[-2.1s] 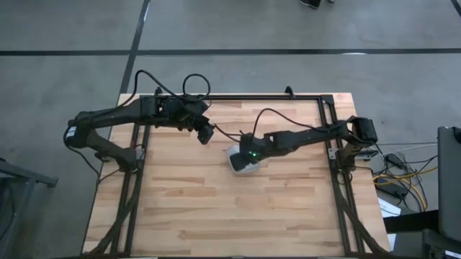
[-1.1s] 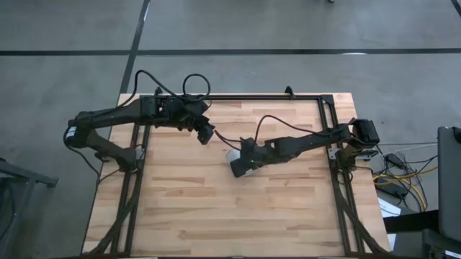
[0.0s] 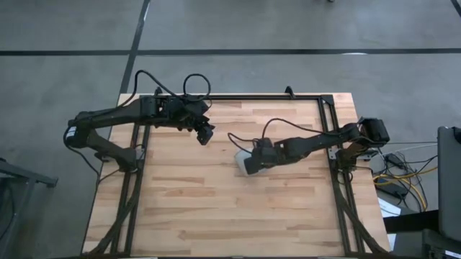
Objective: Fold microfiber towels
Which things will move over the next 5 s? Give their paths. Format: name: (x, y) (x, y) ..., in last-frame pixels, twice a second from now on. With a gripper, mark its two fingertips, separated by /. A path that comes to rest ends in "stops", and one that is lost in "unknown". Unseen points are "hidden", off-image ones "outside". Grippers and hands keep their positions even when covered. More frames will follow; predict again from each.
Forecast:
robot's left gripper: (208, 118)/(213, 125) (208, 118)/(213, 125) (208, 118)/(213, 125) (208, 118)/(213, 125) (208, 118)/(213, 125) (209, 117)/(214, 124) (211, 109)/(217, 117) (217, 118)/(221, 128) (200, 114)/(204, 124) (191, 120)/(194, 129) (187, 122)/(191, 130)
robot's right gripper: (255, 162)/(255, 162) (266, 165)/(266, 165) (265, 166)/(268, 165) (263, 166)/(268, 164) (264, 159)/(270, 157) (266, 148)/(270, 146) (262, 137)/(264, 134) (275, 130)/(277, 126) (279, 131)/(280, 127) (283, 137)/(283, 134) (292, 139)/(292, 136)

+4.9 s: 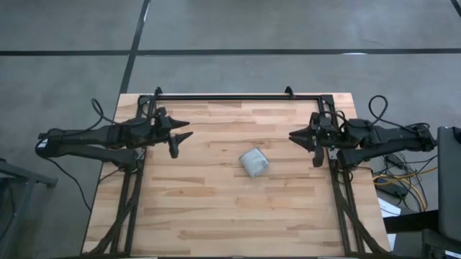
robot's left gripper: (188, 121)/(192, 130) (185, 122)/(189, 130) (184, 123)/(189, 131) (186, 131)/(190, 138) (184, 134)/(188, 141) (183, 136)/(187, 143) (184, 138)/(187, 145) stops
robot's right gripper: (289, 138)/(289, 135) (298, 145)/(298, 143) (298, 150)/(297, 147) (303, 158)/(302, 155) (299, 162)/(297, 159) (303, 172)/(301, 169) stops

